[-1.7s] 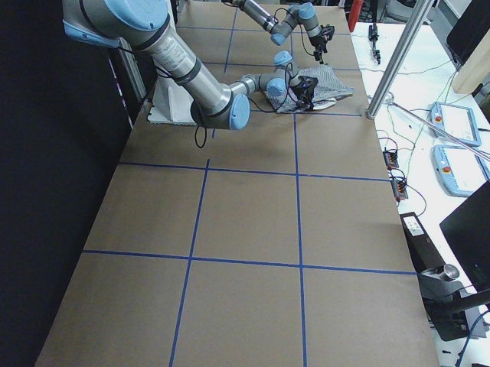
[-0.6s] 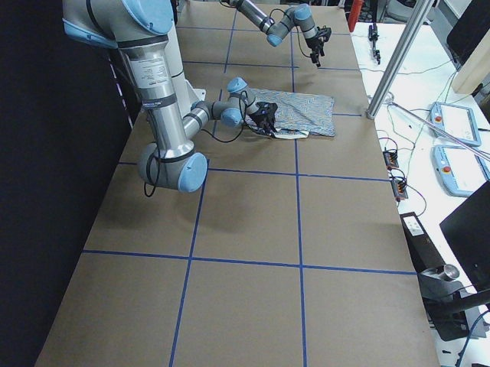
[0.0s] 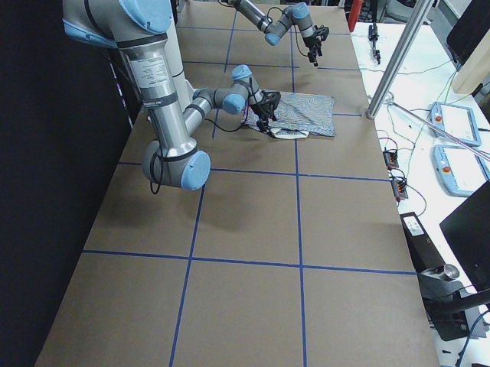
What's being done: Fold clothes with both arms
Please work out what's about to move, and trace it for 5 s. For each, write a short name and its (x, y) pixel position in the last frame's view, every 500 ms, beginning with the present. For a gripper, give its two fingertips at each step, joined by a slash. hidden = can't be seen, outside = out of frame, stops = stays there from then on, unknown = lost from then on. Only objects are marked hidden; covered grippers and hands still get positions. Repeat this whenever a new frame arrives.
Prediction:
robot's left gripper: (319, 59)/(315, 68) (318, 59)/(314, 68) (318, 59)/(314, 68) (318, 60)/(313, 69) (317, 60)/(313, 69) (317, 60)/(313, 69) (317, 60)/(313, 69) (308, 65)/(306, 72) (273, 75)/(272, 79) (252, 87)/(254, 90) (246, 92)/(248, 94)
robot's right gripper: (275, 119)/(270, 132) (263, 108)/(260, 119) (244, 114)/(244, 121) (241, 120)/(241, 122) (244, 122)/(244, 122) (237, 130)/(237, 130) (232, 123)/(232, 129) (242, 111)/(242, 125) (251, 110)/(248, 127) (254, 110)/(251, 126) (255, 110)/(251, 127)

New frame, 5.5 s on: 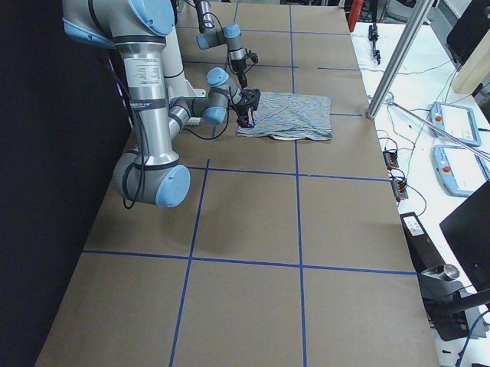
striped shirt: (286, 116) (286, 116) (286, 116) (286, 116) (286, 116) (286, 116) (286, 115) (286, 114) (284, 113) (278, 113) (273, 113)
robot's left gripper: (244, 94)/(246, 96) (245, 95)/(245, 95) (245, 94)/(245, 94) (245, 94)/(245, 94) (245, 93)/(245, 93) (245, 93)/(245, 93) (245, 93)/(245, 93) (245, 92)/(245, 92) (240, 77)/(240, 77) (231, 56)/(231, 56) (251, 66)/(251, 66)
robot's right gripper: (255, 110)/(251, 127) (255, 111)/(251, 128) (258, 109)/(251, 122) (257, 116)/(249, 126) (252, 120)/(244, 129) (250, 122)/(243, 129) (247, 127)/(247, 127) (248, 124)/(248, 125) (246, 110)/(245, 110) (235, 95)/(235, 96) (250, 100)/(250, 100)

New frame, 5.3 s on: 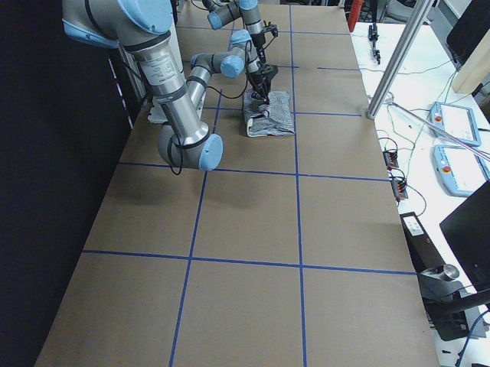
robot's left gripper: (267, 72)/(267, 72) (276, 82)/(276, 82) (278, 83)/(279, 85) (287, 67)/(285, 75) (289, 65)/(286, 73) (289, 65)/(286, 72) (288, 65)/(286, 73) (282, 76)/(280, 84) (272, 90)/(272, 99) (279, 90)/(279, 100) (300, 83)/(300, 94)
robot's right gripper: (271, 105)/(271, 106) (288, 115)/(287, 115) (291, 112)/(288, 118) (288, 101)/(283, 113) (276, 108)/(273, 119) (286, 114)/(284, 124) (316, 123)/(314, 132) (324, 120)/(323, 130) (321, 120)/(320, 131) (319, 121)/(318, 132) (315, 122)/(314, 134)

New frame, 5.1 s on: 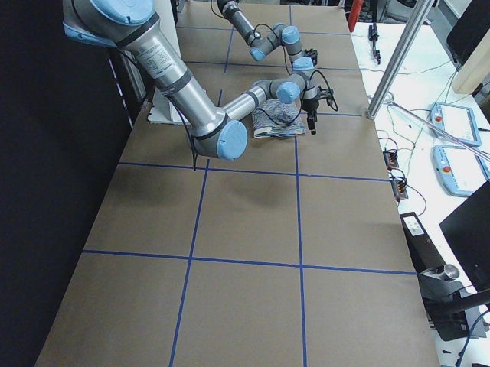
robot's left gripper: (303, 82)/(303, 92) (306, 74)/(304, 84) (294, 50)/(290, 59) (293, 12)/(286, 22) outside outside outside stops
robot's right gripper: (315, 122)/(314, 134) (311, 122)/(309, 134) (306, 128)/(307, 142) (299, 168)/(306, 187) (261, 224)/(265, 250) (244, 242)/(244, 270) (242, 244)/(242, 271) (241, 244)/(241, 271) (240, 245)/(240, 272) stops

